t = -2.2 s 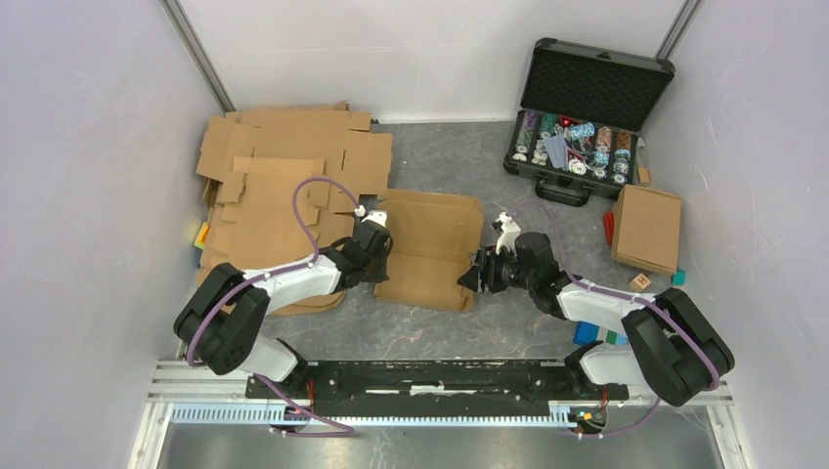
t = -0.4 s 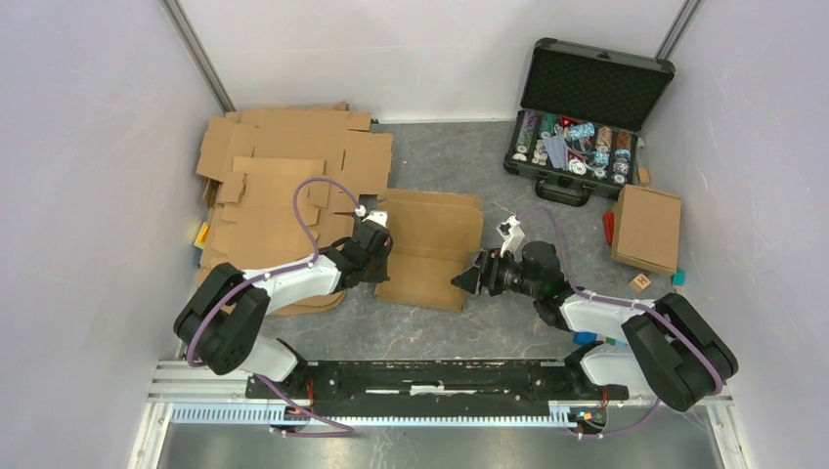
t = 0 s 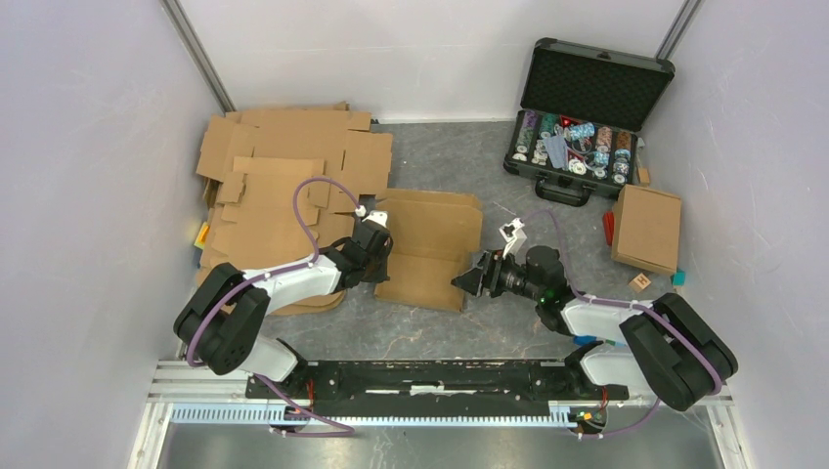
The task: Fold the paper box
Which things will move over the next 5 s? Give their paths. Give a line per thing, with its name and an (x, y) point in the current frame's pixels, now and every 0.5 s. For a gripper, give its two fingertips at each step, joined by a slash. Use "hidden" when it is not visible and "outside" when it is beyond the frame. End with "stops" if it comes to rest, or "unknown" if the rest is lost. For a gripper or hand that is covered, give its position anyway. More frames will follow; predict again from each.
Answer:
robot's right gripper: (451, 281)/(465, 277) (457, 283)/(464, 282) (455, 285)/(467, 282) (460, 279)/(471, 276) (472, 273)/(473, 273) (470, 276)/(482, 271) (465, 265)/(481, 262) (469, 266)/(476, 265) (462, 260)/(483, 257) (463, 253)/(490, 246) (475, 260)/(502, 250)

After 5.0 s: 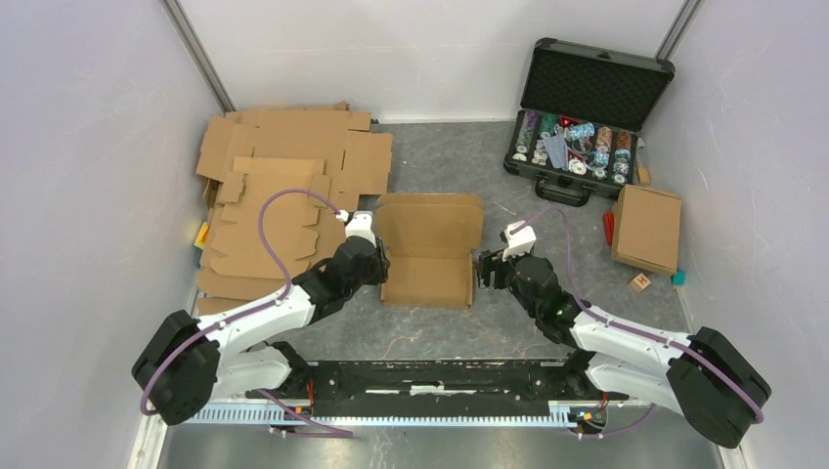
robot's left gripper: (378, 261)/(387, 261) (376, 259)/(385, 259) (373, 256)/(384, 257) (372, 255)/(385, 256) (372, 253)/(385, 254) (371, 253)/(385, 254) (368, 251)/(383, 253) (368, 251)/(383, 252) (371, 250)/(386, 252) (368, 246)/(384, 248) (351, 238)/(372, 238)
robot's right gripper: (475, 260)/(502, 250) (476, 257)/(503, 247) (477, 255)/(505, 246) (479, 256)/(507, 246) (476, 258)/(504, 246) (474, 261)/(505, 246) (475, 263)/(507, 248) (475, 261)/(507, 246) (475, 261)/(507, 246) (476, 261)/(508, 246) (484, 240)/(514, 228)

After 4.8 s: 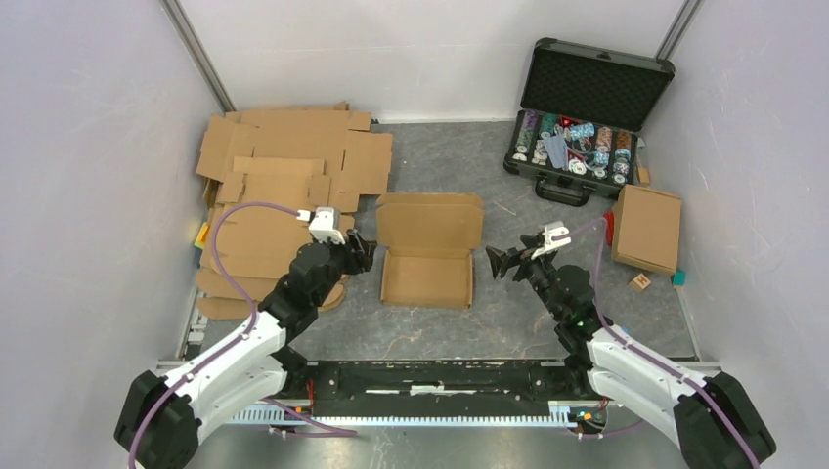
robot's left gripper: (355, 240)/(374, 241) (361, 233)/(381, 233) (371, 216)/(389, 216) (377, 215)/(386, 215) (376, 217)/(383, 217) (378, 218)/(379, 218) stops
robot's right gripper: (486, 247)/(518, 236) (470, 223)/(493, 212) (466, 219)/(482, 211) (467, 219)/(476, 214) (467, 218)/(473, 214) (466, 217)/(467, 217) stops

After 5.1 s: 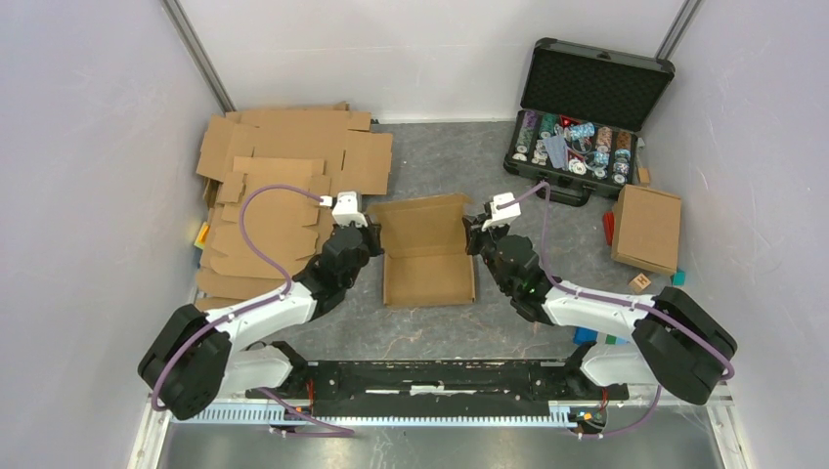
brown cardboard box: (425, 251) (426, 253) (426, 256) (428, 266) (430, 275) (432, 284) (431, 293) (424, 307) stops
robot's left gripper: (379, 224)/(379, 224) (383, 230)/(383, 230) (383, 245)/(383, 245) (380, 247)/(380, 247) (383, 251)/(383, 251) (388, 255)/(388, 255) (387, 259)/(387, 259) (385, 264)/(385, 264) (384, 273)/(393, 275) (376, 272)/(399, 275) (347, 261)/(380, 259)
robot's right gripper: (463, 216)/(463, 216) (467, 227)/(467, 227) (470, 241)/(470, 241) (464, 247)/(475, 243) (454, 257)/(484, 242) (422, 236)/(444, 206) (419, 262)/(429, 238) (423, 281)/(428, 268) (426, 274)/(430, 265) (432, 269)/(436, 260) (433, 271)/(437, 262)

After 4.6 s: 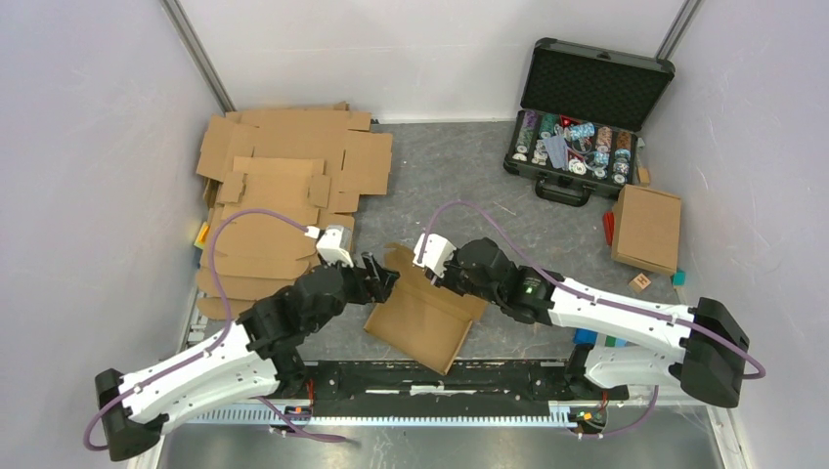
brown cardboard box: (425, 311) (425, 312) (435, 293) (440, 289) (438, 293) (438, 291) (439, 283) (445, 278) (449, 271) stops
robot's left gripper: (369, 270)/(397, 272) (346, 251)/(380, 246) (339, 250)/(367, 237) (359, 284)/(371, 278) (394, 301)/(394, 301) (402, 299)/(402, 299) (405, 295)/(405, 295) (394, 286)/(398, 285) (385, 249)/(407, 250) (411, 207)/(430, 216) (423, 214)/(429, 218)
robot's right gripper: (434, 270)/(438, 261) (433, 274)/(436, 265) (441, 262)/(441, 261) (443, 251)/(444, 250) (443, 255)/(444, 254) (432, 266)/(432, 266) (424, 271)/(424, 271) (432, 263)/(452, 237) (457, 256)/(484, 232) (459, 257)/(481, 235) (461, 255)/(478, 238)

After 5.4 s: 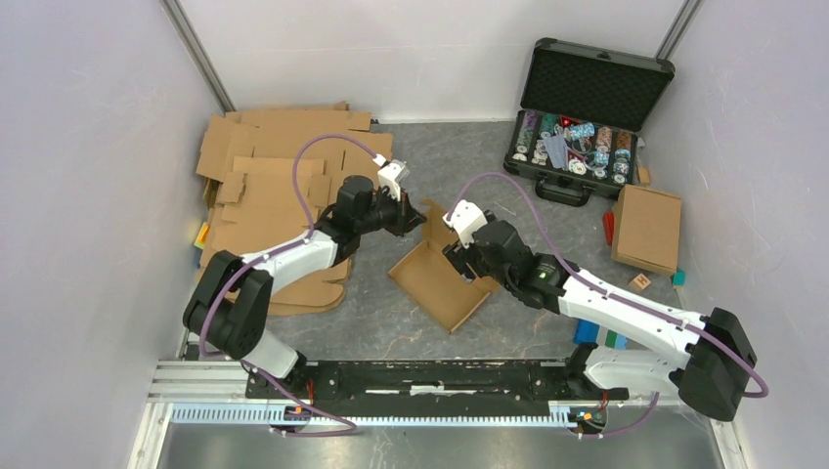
brown cardboard box: (449, 271) (451, 267) (452, 267) (453, 266) (452, 264) (453, 264) (455, 263) (457, 266) (452, 272) (449, 285) (446, 297)
robot's left gripper: (425, 218)/(425, 218) (418, 224)/(418, 224) (417, 225)/(417, 225) (417, 227)/(417, 227) (416, 230)/(417, 231) (414, 235)/(415, 236) (414, 242)/(416, 242) (415, 252)/(416, 252) (412, 257)/(412, 257) stops
robot's right gripper: (459, 257)/(483, 235) (484, 254)/(505, 243) (498, 253)/(511, 248) (504, 250)/(505, 250) (500, 246)/(500, 246) (498, 246)/(498, 246) (499, 251)/(499, 251) (501, 257)/(501, 257) (493, 259)/(512, 257) (476, 263)/(510, 250) (455, 273)/(476, 255)

